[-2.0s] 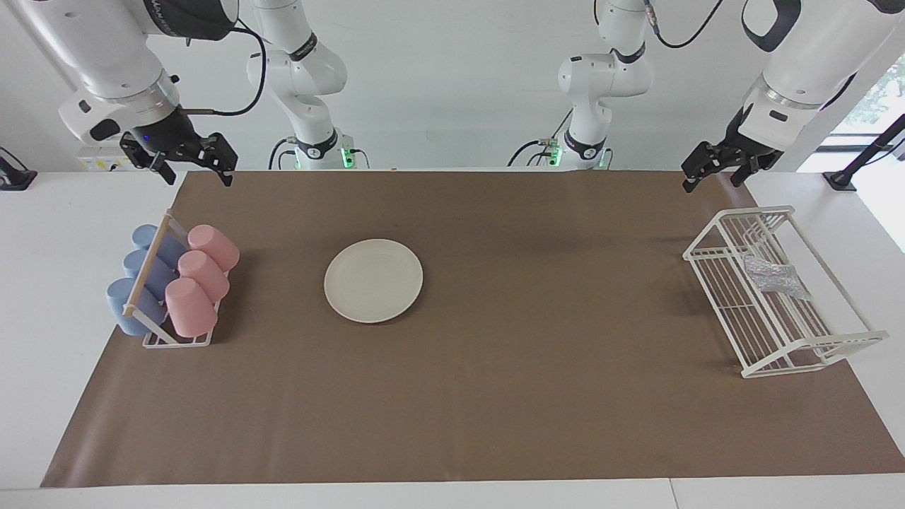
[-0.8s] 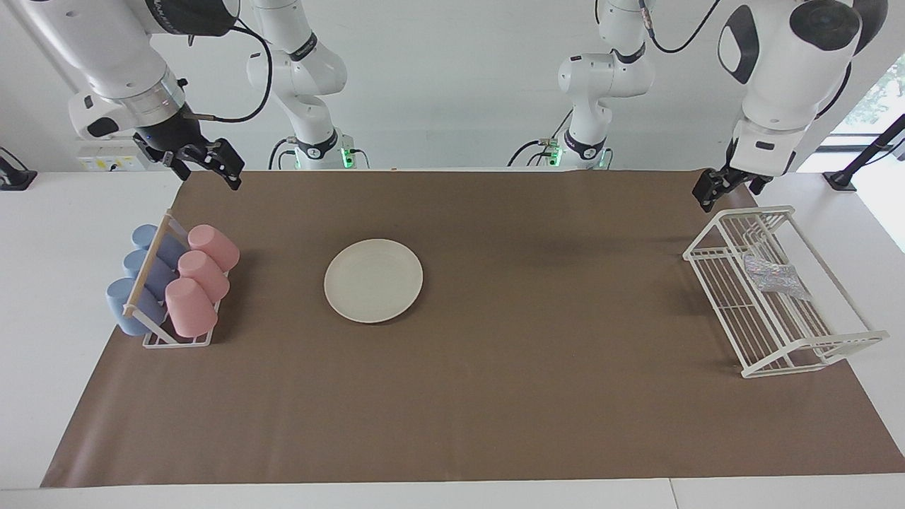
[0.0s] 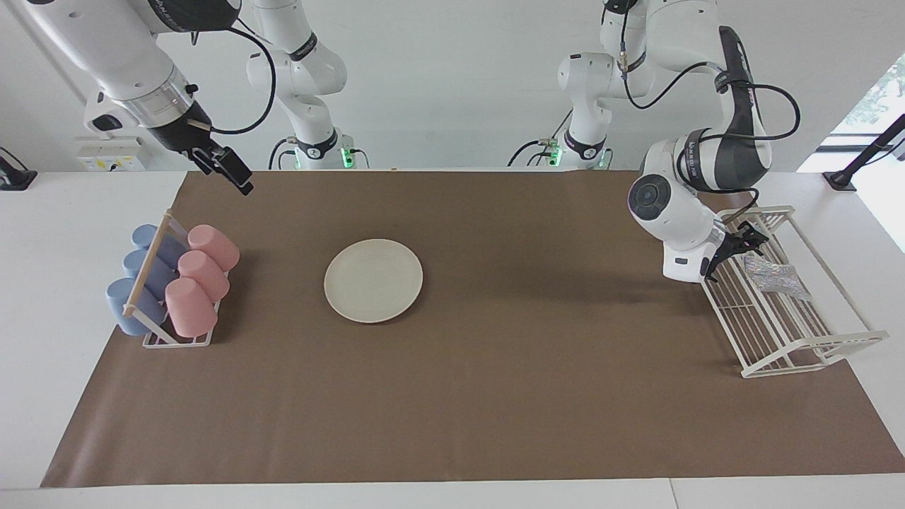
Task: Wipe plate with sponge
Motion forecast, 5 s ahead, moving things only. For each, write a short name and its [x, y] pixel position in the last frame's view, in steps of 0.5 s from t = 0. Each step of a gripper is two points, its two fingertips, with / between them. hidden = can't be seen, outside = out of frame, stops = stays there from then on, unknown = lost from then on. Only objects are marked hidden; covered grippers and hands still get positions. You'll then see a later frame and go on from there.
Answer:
silver mesh sponge: [775, 277] [775, 277] [775, 277] [777, 279] [784, 280] [804, 275] [767, 248] [680, 231] [615, 212] [565, 202] [522, 193]
robot's left gripper: [718, 276]/[759, 251] [727, 282]/[768, 259] [740, 280]/[773, 261] [754, 275]/[763, 269] [759, 273]/[760, 272] [783, 265]/[785, 264] [757, 229]/[759, 229] [688, 218]/[689, 218] [628, 197]/[628, 197] [579, 188]/[579, 189] [541, 182]/[541, 183]
robot's right gripper: [211, 172]/[247, 192] [213, 172]/[249, 191] [218, 165]/[254, 184] [229, 153]/[238, 190] [250, 151]/[256, 189] [289, 154]/[282, 193] [359, 155]/[349, 193] [420, 169]/[413, 207] [462, 171]/[448, 205] [472, 170]/[462, 204] [487, 169]/[479, 203]

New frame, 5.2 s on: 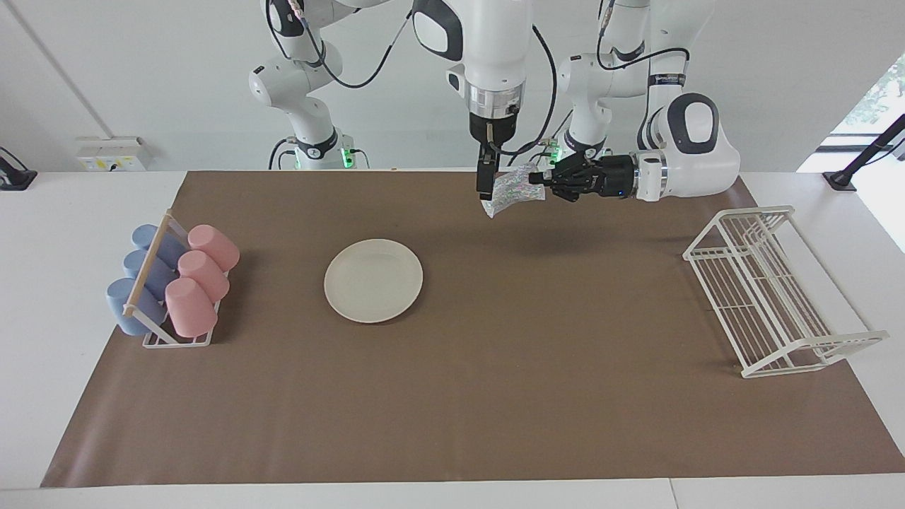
silver mesh sponge: [513, 191] [503, 189] [501, 188] [501, 187] [499, 188] [480, 200] [458, 215] [407, 255] [372, 277] [377, 279] [379, 281]
robot's left gripper: [532, 180]/[531, 181] [525, 177]/[525, 178] [524, 175]/[524, 176] [524, 174]/[523, 175] [523, 173]/[522, 174] [521, 162]/[519, 180] [530, 160]/[527, 188] [545, 180]/[557, 201] [608, 195]/[640, 201] [667, 188]/[711, 184] [678, 181]/[723, 175]
robot's right gripper: [493, 166]/[487, 199] [494, 168]/[492, 201] [493, 168]/[495, 202] [492, 167]/[499, 197] [496, 184]/[497, 189] [491, 190]/[491, 194] [450, 216]/[451, 220] [403, 255]/[403, 259] [365, 278]/[365, 281] [372, 281]/[372, 284] [375, 283]/[375, 286]

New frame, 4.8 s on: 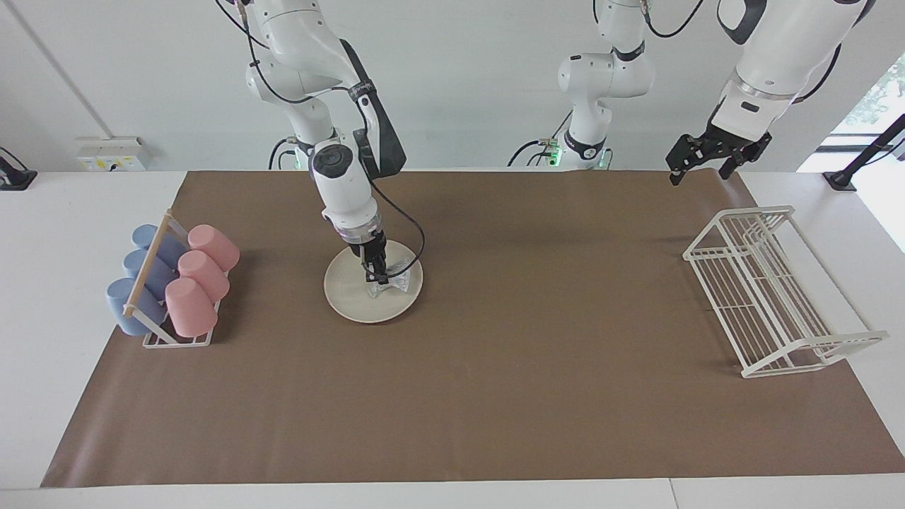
silver mesh sponge: [389, 279] [360, 285] [374, 284] [387, 284] [356, 292] [373, 285] [407, 277] [435, 238] [468, 196] [484, 177] [485, 175]
robot's left gripper: [678, 180]/[723, 174] [672, 185]/[716, 180] [663, 190]/[705, 186] [657, 192]/[696, 184] [659, 199]/[698, 190] [651, 200]/[691, 192] [652, 203]/[692, 196] [641, 204]/[681, 197] [604, 192]/[633, 196] [574, 184]/[593, 200] [546, 171]/[555, 198]
robot's right gripper: [384, 280]/[384, 284] [356, 288]/[356, 292] [375, 285]/[375, 288] [402, 281]/[401, 284] [351, 293]/[351, 297] [375, 287]/[375, 290] [405, 278]/[404, 282] [422, 246]/[421, 249] [469, 191]/[469, 195] [481, 177]/[481, 181] [481, 177]/[480, 181]

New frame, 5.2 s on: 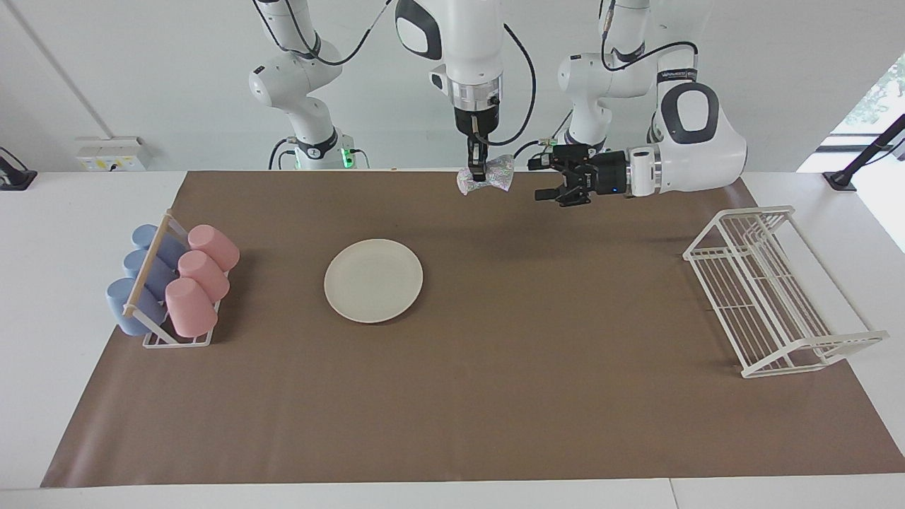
silver mesh sponge: [485, 175] [485, 177] [485, 176] [485, 175] [485, 175] [495, 184] [544, 208] [613, 217] [692, 218] [755, 234] [776, 256]
robot's left gripper: [531, 167]/[537, 195] [503, 157]/[509, 185] [501, 163]/[502, 169] [501, 165]/[501, 167] [502, 164]/[502, 166] [512, 173]/[513, 174] [554, 196]/[555, 196] [615, 204]/[618, 204] [684, 201]/[686, 200] [740, 219]/[743, 218] [767, 250]/[769, 248]
robot's right gripper: [480, 178]/[480, 181] [480, 178]/[479, 181] [480, 178]/[479, 181] [480, 178]/[479, 182] [477, 167]/[473, 193] [433, 182]/[432, 217] [312, 185]/[323, 220] [208, 162]/[235, 191] [186, 154]/[231, 170] [185, 164]/[232, 175] [173, 172]/[222, 175]

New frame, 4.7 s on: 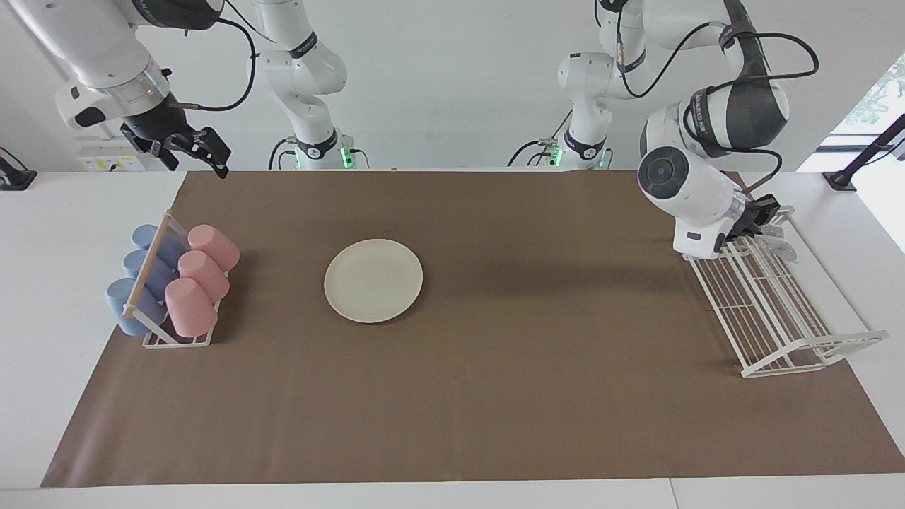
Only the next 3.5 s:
silver mesh sponge: [774, 243] [778, 264] [775, 273] stops
robot's left gripper: [758, 232]/[761, 230] [759, 257]/[762, 256] [754, 266]/[756, 265] [741, 276]/[761, 263] [723, 287]/[763, 260] [717, 272]/[754, 244] [687, 200]/[729, 186] [678, 182]/[721, 176]

